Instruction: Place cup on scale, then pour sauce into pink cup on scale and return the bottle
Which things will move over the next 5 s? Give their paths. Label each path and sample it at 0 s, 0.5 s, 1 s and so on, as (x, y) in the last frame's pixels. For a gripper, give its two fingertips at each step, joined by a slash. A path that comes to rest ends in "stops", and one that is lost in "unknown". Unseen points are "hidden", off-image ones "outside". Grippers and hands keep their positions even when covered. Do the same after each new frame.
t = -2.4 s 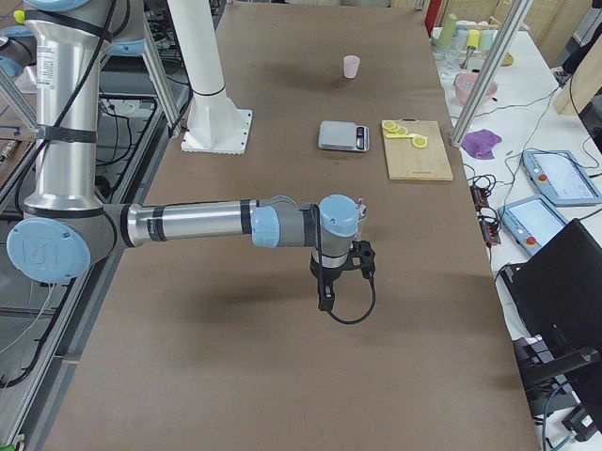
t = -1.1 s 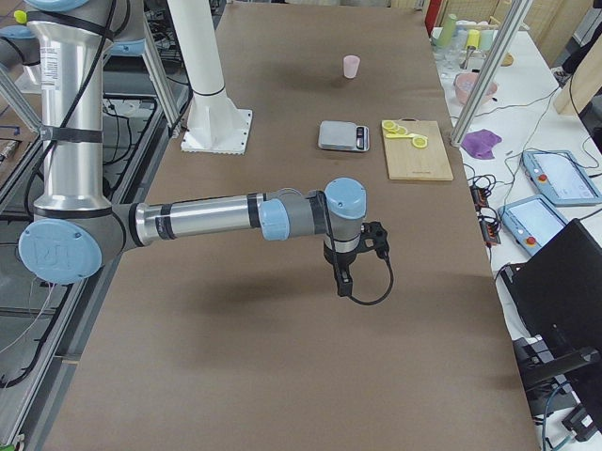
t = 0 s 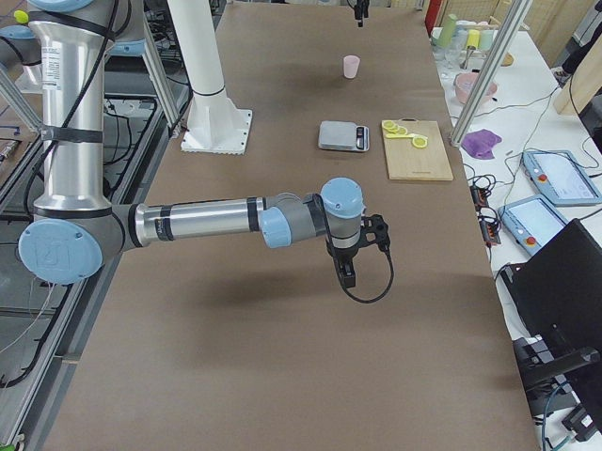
pink plastic cup: (351, 67) (351, 67) (351, 67) (351, 67) (352, 69) (354, 71) (351, 86) (346, 107) (342, 120) stops
robot's left gripper: (366, 16)/(360, 25) (357, 46)/(354, 55) (355, 55)/(353, 62) (354, 61)/(352, 66) (354, 62)/(354, 63) (358, 62)/(358, 62) (348, 87)/(348, 87) (346, 106)/(346, 106) (344, 113)/(344, 113) (343, 116)/(342, 116) (344, 111)/(342, 117)

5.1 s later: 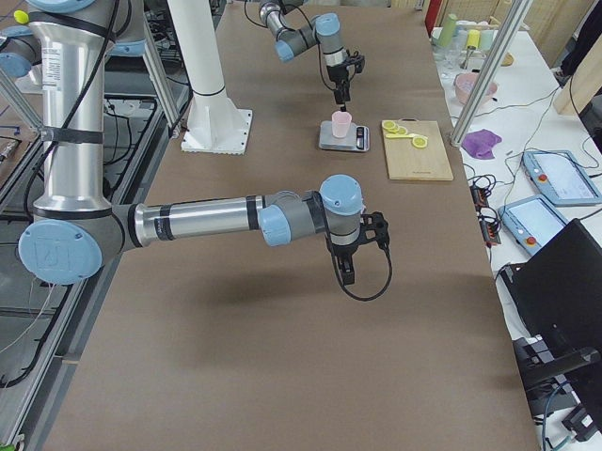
robot's left gripper: (345, 109)/(342, 116) (363, 70)/(358, 79) (373, 21)/(365, 32) (359, 6)/(354, 16) (354, 5)/(349, 16) stops
robot's right gripper: (340, 251)/(346, 281) (340, 234)/(344, 263) (333, 218)/(332, 245) (329, 212)/(327, 236) (331, 211)/(330, 232) (338, 219)/(339, 241) (343, 217)/(345, 238) (344, 219)/(347, 239) (346, 220)/(349, 240) (352, 219)/(356, 239) (357, 221)/(360, 241)

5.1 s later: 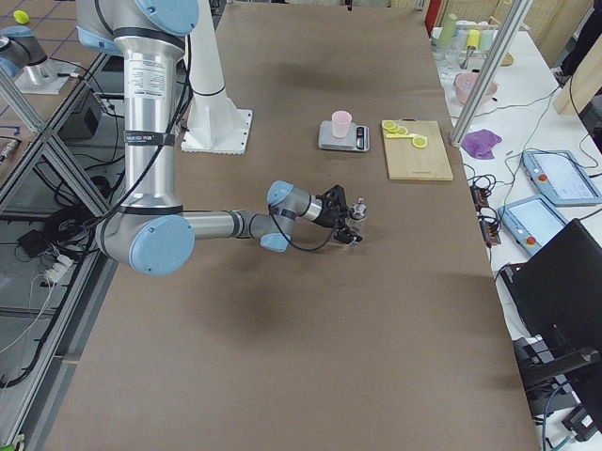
clear glass sauce bottle: (355, 224) (355, 219) (356, 214) (356, 207) (354, 189) (345, 172) (337, 155) (334, 147) (332, 141) (331, 137) (331, 134)
robot's left gripper: (353, 5)/(348, 16) (353, 5)/(348, 16) (353, 5)/(347, 16) (352, 6)/(347, 16) (344, 6)/(340, 16) (332, 3)/(329, 11) (328, 2)/(326, 11) (326, 2)/(324, 11) (325, 3)/(323, 11) stops
robot's right gripper: (357, 221)/(360, 240) (360, 221)/(362, 236) (360, 219)/(362, 234) (360, 210)/(364, 223) (358, 195)/(362, 207) (349, 179)/(354, 185) (339, 168)/(344, 169) (336, 158)/(341, 156) (334, 151)/(340, 144) (334, 144)/(340, 136) (334, 144)/(340, 135)

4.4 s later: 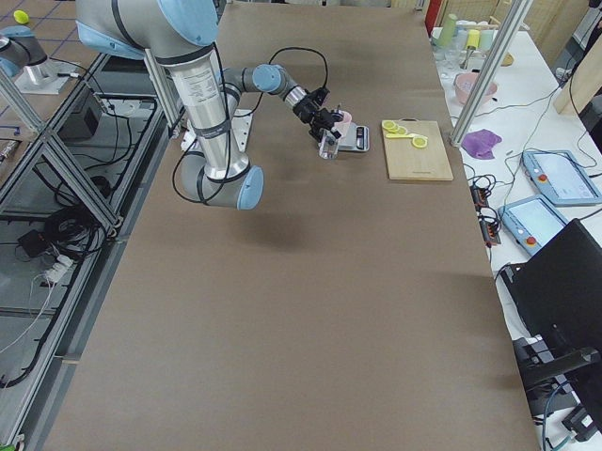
clear glass sauce bottle: (331, 137) (331, 135) (332, 132) (332, 130) (334, 129) (336, 128) (337, 127) (337, 123) (335, 122) stops
robot's right gripper: (334, 146)/(339, 138) (334, 144)/(340, 135) (335, 142)/(341, 131) (335, 140)/(341, 128) (336, 141)/(343, 129) (339, 141)/(345, 128) (340, 140)/(347, 127) (340, 137)/(347, 123) (339, 135)/(345, 121) stops

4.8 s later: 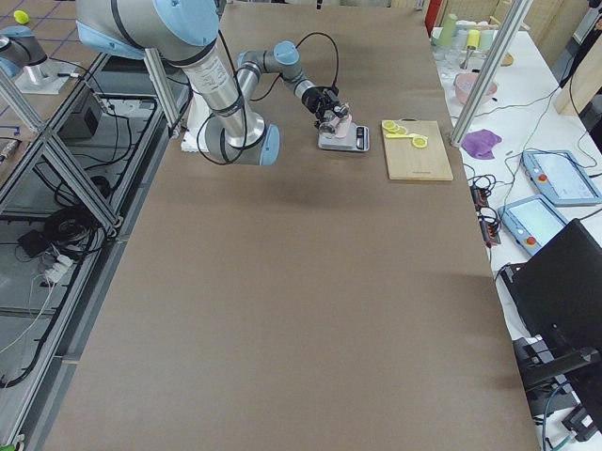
clear glass sauce bottle: (333, 119) (332, 120) (330, 121) (333, 122) (335, 122) (345, 127) (347, 146) (348, 165) (350, 182) (354, 188) (358, 192)
robot's right gripper: (336, 134)/(342, 119) (334, 134)/(340, 120) (333, 135)/(338, 121) (335, 135)/(339, 123) (337, 135)/(342, 125) (346, 142)/(352, 137) (348, 154)/(355, 154) (349, 171)/(356, 175) (350, 185)/(356, 194) (353, 195)/(358, 209) (359, 189)/(363, 203)

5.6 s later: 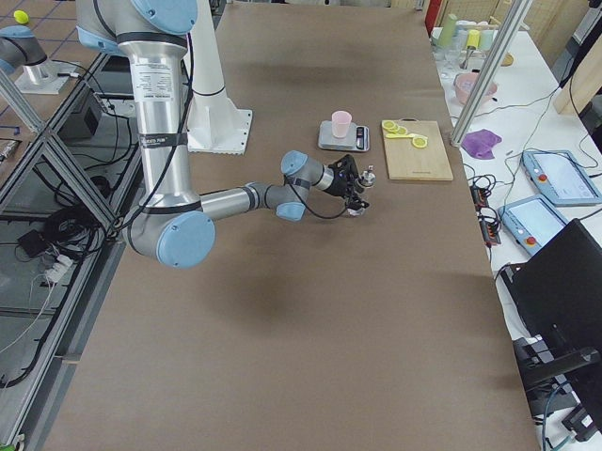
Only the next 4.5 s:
robot's right gripper: (363, 192)/(367, 205) (363, 194)/(366, 207) (360, 199)/(364, 213) (359, 202)/(363, 215) (355, 200)/(360, 218) (354, 196)/(360, 216) (341, 192)/(347, 212) (327, 191)/(332, 212) (325, 204)/(330, 226) (348, 244)/(356, 270)

